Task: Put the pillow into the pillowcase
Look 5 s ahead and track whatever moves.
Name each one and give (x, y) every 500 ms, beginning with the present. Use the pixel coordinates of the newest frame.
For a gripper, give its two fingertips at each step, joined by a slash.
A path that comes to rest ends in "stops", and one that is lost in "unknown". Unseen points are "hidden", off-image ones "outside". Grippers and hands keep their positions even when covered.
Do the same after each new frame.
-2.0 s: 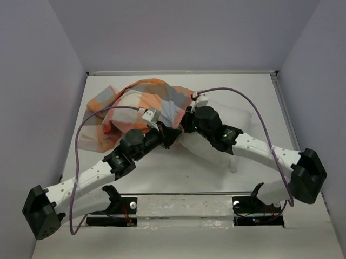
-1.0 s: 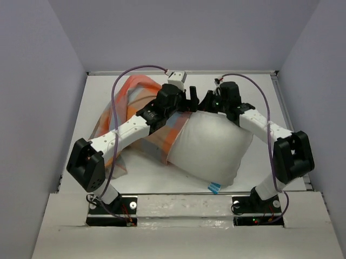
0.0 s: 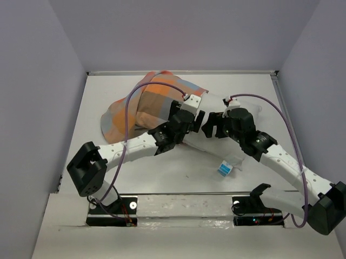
white pillow: (199, 120) (199, 120) (190, 126) stops
orange checked pillowcase: (151, 107) (151, 107) (145, 112) (149, 115) (153, 119) (154, 120) (154, 119) (152, 119) (151, 118) (151, 118) (149, 116)
robot's left gripper: (181, 111)/(197, 117) (186, 112)/(186, 112) (196, 111)/(196, 111) (205, 126)/(205, 126) (140, 114)/(157, 111) (131, 138)/(144, 134) (125, 123)/(125, 123) (103, 99)/(106, 98) (87, 65)/(106, 61) (162, 112)/(181, 116) (182, 135)/(199, 142)
robot's right gripper: (203, 127)/(217, 125) (199, 130)/(216, 126) (191, 123)/(191, 123) (187, 127)/(187, 127) (198, 128)/(198, 128) (197, 127)/(197, 127) (198, 127)/(198, 127) (199, 128)/(199, 128) (196, 130)/(196, 130) stops

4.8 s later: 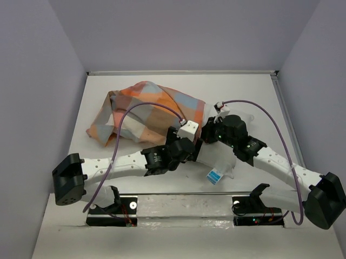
white pillow: (191, 127) (191, 127) (169, 134) (177, 134) (197, 125) (185, 124) (185, 124) (185, 124) (184, 125) (181, 130) (177, 133)
orange checked pillowcase: (149, 116) (149, 115) (135, 133) (140, 140) (158, 120) (142, 120) (141, 120) (140, 120) (139, 119) (137, 119) (137, 116)
robot's left gripper: (178, 138)/(196, 146) (193, 137)/(193, 137) (197, 136)/(197, 136) (195, 136)/(195, 136) (215, 113)/(215, 113) (166, 135)/(180, 140) (185, 113)/(200, 120) (180, 105)/(191, 111) (183, 96)/(183, 96) (190, 91)/(190, 91) (200, 100)/(200, 100)
robot's right gripper: (197, 131)/(197, 131) (197, 129)/(197, 129) (182, 120)/(182, 120) (188, 124)/(188, 124) (204, 121)/(204, 121) (182, 136)/(194, 133) (214, 122)/(214, 122) (212, 123)/(212, 123) (211, 118)/(218, 118) (191, 120)/(201, 114) (188, 117)/(188, 117)

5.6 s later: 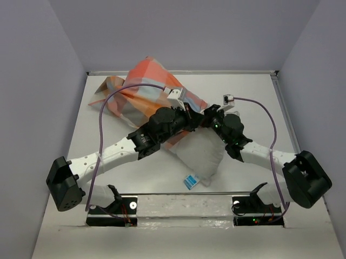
white pillow: (181, 121) (188, 120) (193, 117) (194, 117) (193, 115) (192, 114) (192, 114) (192, 114) (189, 112) (187, 105) (171, 105)
orange checked pillowcase: (150, 100) (155, 103) (161, 99) (161, 98) (161, 95) (161, 93) (161, 93) (161, 93) (159, 92) (149, 97) (133, 111)
robot's left gripper: (205, 116)/(205, 116) (203, 115)/(214, 117) (163, 142)/(179, 143) (170, 143)/(185, 147) (178, 138)/(180, 139) (169, 137)/(178, 140) (162, 143)/(176, 147) (160, 136)/(171, 139) (167, 129)/(167, 129) (172, 129)/(172, 129) (188, 128)/(188, 128)
robot's right gripper: (193, 109)/(193, 109) (208, 99)/(208, 99) (213, 98)/(224, 103) (198, 124)/(211, 124) (199, 132)/(213, 129) (194, 141)/(210, 136) (194, 142)/(210, 136) (193, 143)/(209, 137) (190, 140)/(207, 134) (193, 121)/(193, 121) (183, 110)/(183, 110)

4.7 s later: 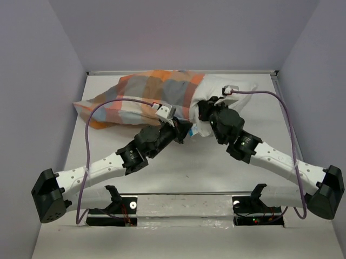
white pillow: (187, 100) (172, 110) (175, 119) (171, 121) (174, 126) (178, 128) (179, 118) (186, 116) (192, 116) stops
orange checked pillowcase: (143, 100) (135, 121) (136, 136) (139, 110) (170, 90) (152, 101) (147, 94) (153, 91) (167, 90) (166, 89) (165, 87)
robot's left gripper: (192, 123)/(192, 123) (188, 136)/(188, 136) (196, 111)/(196, 111) (177, 103)/(177, 103) (146, 109)/(146, 109) (189, 87)/(189, 87) (233, 82)/(250, 89) (185, 93)/(205, 102) (163, 133)/(180, 138) (169, 119)/(185, 124) (172, 107)/(177, 109)
robot's right gripper: (197, 101)/(197, 101) (177, 118)/(177, 118) (188, 110)/(188, 110) (191, 139)/(191, 139) (155, 157)/(155, 157) (217, 117)/(217, 117) (218, 125)/(218, 125) (231, 109)/(244, 115) (225, 108)/(231, 107) (200, 128)/(209, 124) (196, 133)/(209, 128)

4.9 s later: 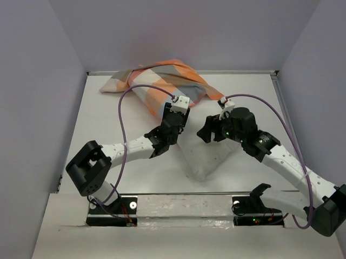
white pillow: (192, 116) (187, 115) (179, 112) (176, 109) (234, 103) (178, 120) (173, 123) (173, 123) (173, 123) (167, 123) (169, 118)
orange checked pillowcase: (165, 87) (165, 85) (150, 99) (155, 98) (192, 106) (142, 115) (140, 120) (140, 120) (139, 120) (140, 120) (148, 109)
robot's left gripper: (171, 108)/(182, 111) (173, 104)/(173, 104) (187, 90)/(187, 90) (198, 104)/(198, 104) (219, 107)/(219, 107) (194, 149)/(199, 152) (185, 119)/(201, 126) (194, 111)/(206, 119) (192, 101)/(198, 106) (202, 98)/(202, 98) (218, 96)/(218, 96)
robot's right gripper: (196, 133)/(208, 129) (182, 132)/(198, 124) (196, 104)/(196, 104) (196, 93)/(196, 93) (212, 79)/(212, 79) (188, 119)/(188, 119) (199, 123)/(212, 124) (231, 120)/(231, 120) (222, 119)/(235, 123) (210, 119)/(222, 124) (195, 115)/(195, 115)

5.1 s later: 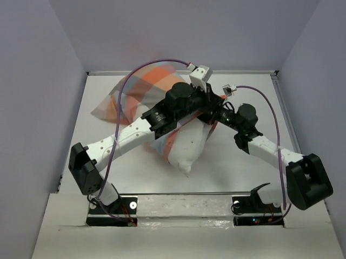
white pillow: (170, 116) (178, 107) (179, 103) (180, 104) (180, 104) (181, 104) (177, 104) (172, 106) (164, 106) stops
orange checked pillowcase: (151, 105) (168, 87) (167, 88) (169, 91) (168, 91) (168, 91) (165, 86) (165, 87) (161, 87) stops
robot's left gripper: (223, 99)/(223, 99) (210, 106)/(214, 108) (167, 136)/(183, 140) (161, 150)/(175, 153) (168, 139)/(171, 140) (164, 135)/(164, 135) (157, 122)/(157, 122) (143, 112)/(143, 112) (131, 110)/(131, 110) stops
robot's right gripper: (192, 110)/(192, 110) (198, 111)/(198, 112) (214, 111)/(223, 115) (218, 115)/(226, 117) (218, 115)/(226, 117) (225, 114)/(237, 116) (214, 123)/(224, 123) (219, 131)/(222, 131) (208, 140)/(213, 141) (198, 135)/(204, 135) (192, 140)/(197, 139)

